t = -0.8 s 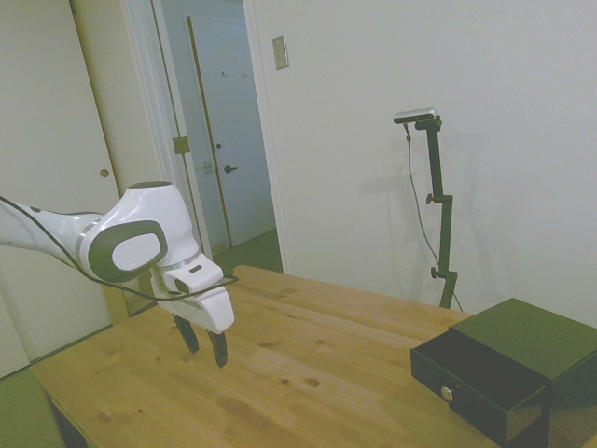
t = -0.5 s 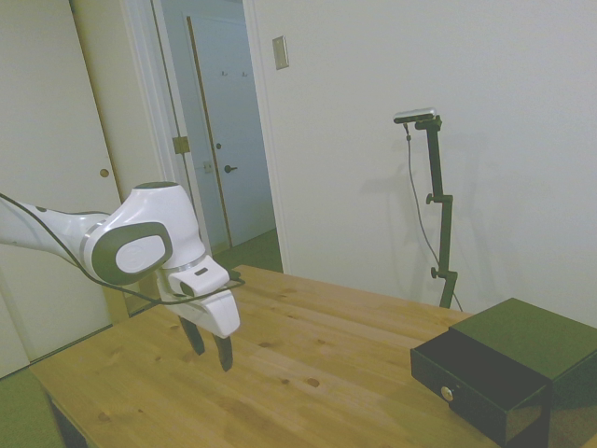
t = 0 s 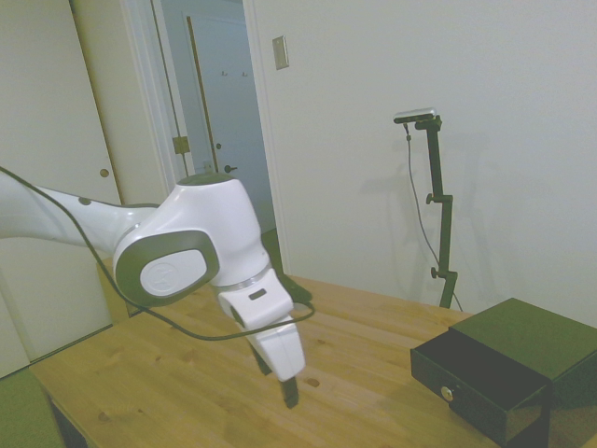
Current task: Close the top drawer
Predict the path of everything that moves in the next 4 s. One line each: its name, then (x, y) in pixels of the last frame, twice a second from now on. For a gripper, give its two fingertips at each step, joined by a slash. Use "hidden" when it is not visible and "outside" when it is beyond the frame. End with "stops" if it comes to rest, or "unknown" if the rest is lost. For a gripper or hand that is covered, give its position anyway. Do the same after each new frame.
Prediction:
black drawer with round metal knob: (482, 380) (482, 380) (482, 380) (482, 380) (482, 380) (489, 375) (503, 366) (517, 357) (521, 354)
robot gripper: (267, 373)/(292, 406) (355, 378)/(388, 417) (383, 374)/(414, 405) (399, 373)/(421, 393) (409, 377)/(418, 384) (422, 374)/(427, 376) (439, 366)/(444, 368) (454, 357)/(459, 360) (458, 352)/(464, 355)

